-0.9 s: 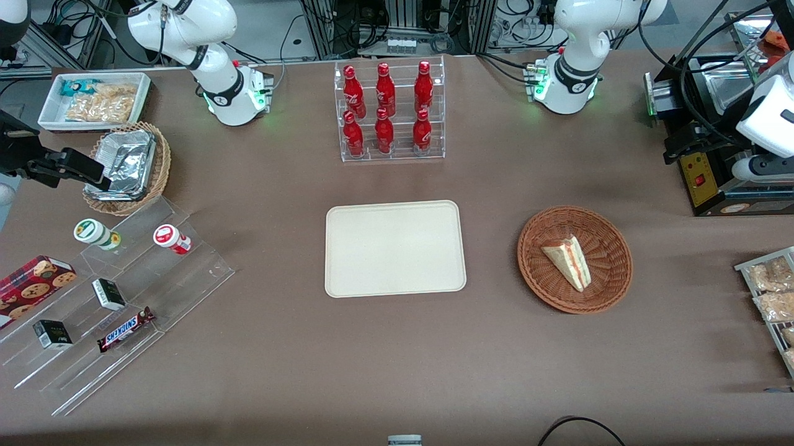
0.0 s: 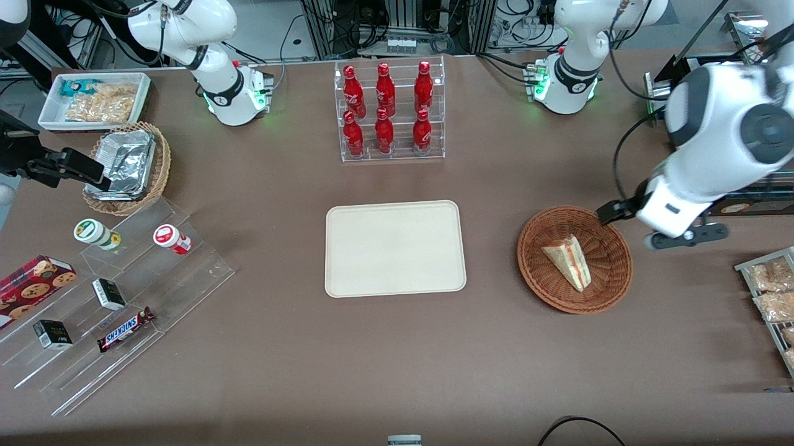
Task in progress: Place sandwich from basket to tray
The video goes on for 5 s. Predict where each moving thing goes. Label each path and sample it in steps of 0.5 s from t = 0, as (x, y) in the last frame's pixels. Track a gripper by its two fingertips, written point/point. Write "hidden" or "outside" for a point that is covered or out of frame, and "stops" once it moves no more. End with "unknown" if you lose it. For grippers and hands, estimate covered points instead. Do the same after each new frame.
triangular sandwich: (568, 261) (568, 261) (568, 261) (568, 259) (566, 248) (554, 239) (493, 240) (432, 240) (395, 244) stops
right gripper: (645, 240)/(665, 237) (617, 247)/(636, 242) (589, 255)/(608, 247) (566, 258)/(585, 250) (563, 251)/(581, 243) (550, 244)/(567, 237) (487, 244)/(504, 239) (424, 243)/(442, 241) (387, 247)/(404, 246) (384, 246)/(406, 245) (433, 224)/(454, 220)

